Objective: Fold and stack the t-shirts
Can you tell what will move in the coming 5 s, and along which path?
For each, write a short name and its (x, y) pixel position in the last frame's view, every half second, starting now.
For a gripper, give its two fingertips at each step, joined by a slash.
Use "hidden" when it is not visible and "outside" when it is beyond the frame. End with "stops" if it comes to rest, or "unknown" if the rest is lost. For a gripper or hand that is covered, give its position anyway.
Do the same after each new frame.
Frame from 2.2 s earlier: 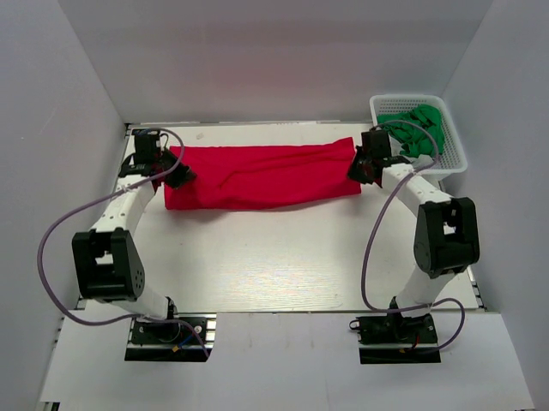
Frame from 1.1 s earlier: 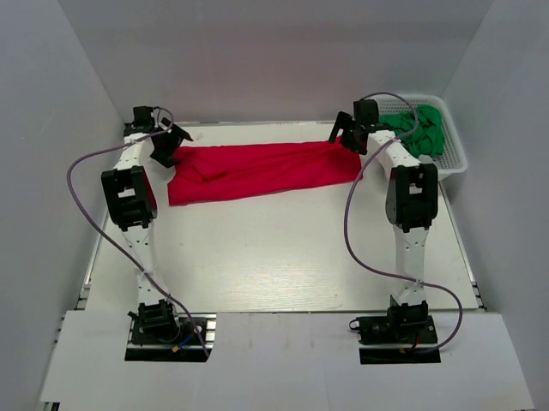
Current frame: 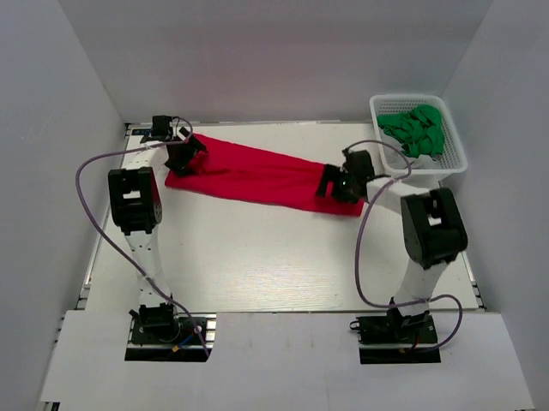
red t-shirt: (262, 176) (268, 211) (280, 218) (280, 219) (280, 219) (280, 219) (280, 218) (279, 202) (278, 186) (278, 184) (277, 181)
robot's left gripper: (192, 172)/(206, 153) (240, 139)/(252, 126) (262, 138)/(275, 128) (235, 154)/(255, 143) (231, 281)/(252, 273) (259, 308)/(271, 306) (263, 308)/(263, 308) (266, 272)/(266, 272) (260, 229)/(260, 229) (256, 209)/(256, 209) (260, 200)/(260, 200)
robot's right gripper: (316, 195)/(337, 200) (254, 308)/(266, 291) (248, 296)/(260, 276) (306, 263)/(332, 261) (308, 291)/(332, 291) (309, 300)/(319, 301) (316, 303)/(316, 303) (312, 270)/(312, 270) (308, 224)/(308, 224) (302, 201)/(302, 201) (299, 191)/(299, 191)

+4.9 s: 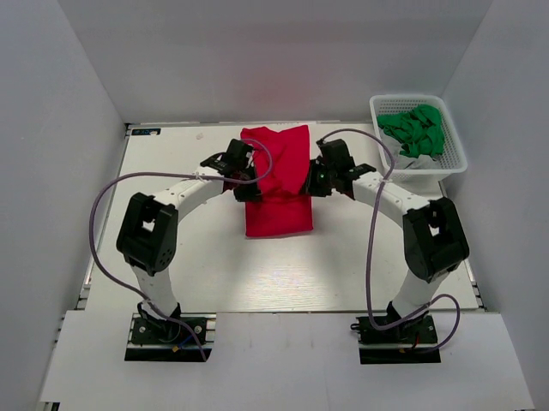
red t-shirt: (277, 182) (277, 180) (277, 180) (277, 180) (277, 180) (277, 180) (276, 190) (275, 216) (273, 213) (271, 207) (270, 204)
robot's left gripper: (261, 200)/(261, 200) (259, 196)/(259, 196) (242, 168)/(263, 158) (232, 204)/(253, 195) (238, 226)/(258, 219) (251, 224)/(254, 223) (251, 229)/(251, 229) (243, 256)/(243, 256) (240, 228)/(240, 228) (238, 198)/(238, 198) (240, 181)/(240, 181)
robot's right gripper: (300, 192)/(300, 192) (298, 186)/(298, 186) (289, 162)/(302, 165) (293, 186)/(312, 191) (298, 217)/(316, 222) (305, 228)/(307, 229) (308, 233)/(308, 233) (314, 261)/(314, 261) (315, 230)/(315, 230) (309, 198)/(309, 198) (306, 185)/(306, 185)

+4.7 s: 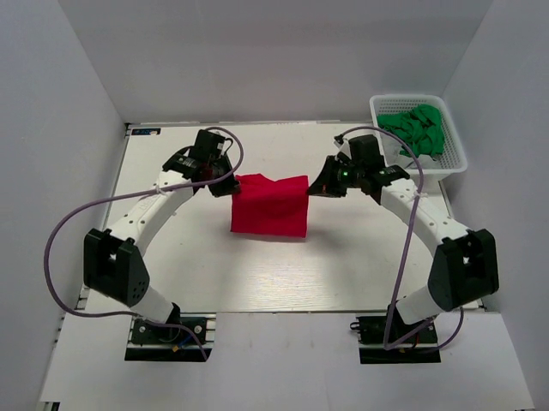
red t-shirt: (270, 205) (269, 203) (270, 198) (270, 196) (270, 196) (269, 194) (269, 193) (268, 193) (256, 187) (213, 163) (182, 156)
robot's left gripper: (238, 190)/(238, 190) (241, 178)/(241, 178) (235, 173)/(256, 163) (239, 165)/(260, 156) (260, 175)/(278, 167) (254, 174)/(271, 165) (232, 174)/(254, 167) (231, 194)/(247, 189) (233, 184)/(233, 184) (180, 156)/(180, 156) (147, 151)/(147, 151)
robot's right gripper: (308, 192)/(308, 192) (305, 182)/(305, 182) (302, 173)/(311, 179) (298, 159)/(315, 167) (288, 170)/(303, 177) (285, 172)/(300, 177) (295, 170)/(312, 170) (307, 206)/(327, 208) (313, 213)/(334, 215) (315, 207)/(337, 208) (312, 205)/(334, 206)

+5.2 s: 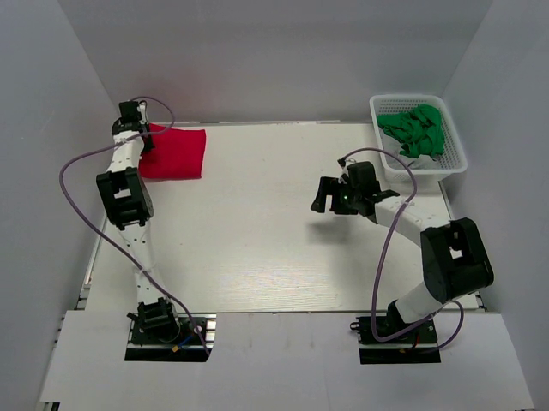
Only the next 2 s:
robot's left gripper: (144, 151)/(144, 151) (124, 155)/(145, 152) (121, 145)/(146, 138) (200, 190)/(224, 185) (202, 216)/(226, 212)
robot's right gripper: (312, 207)/(334, 208) (312, 206)/(334, 207) (312, 214)/(332, 215) (319, 235)/(338, 235) (326, 234)/(345, 233)

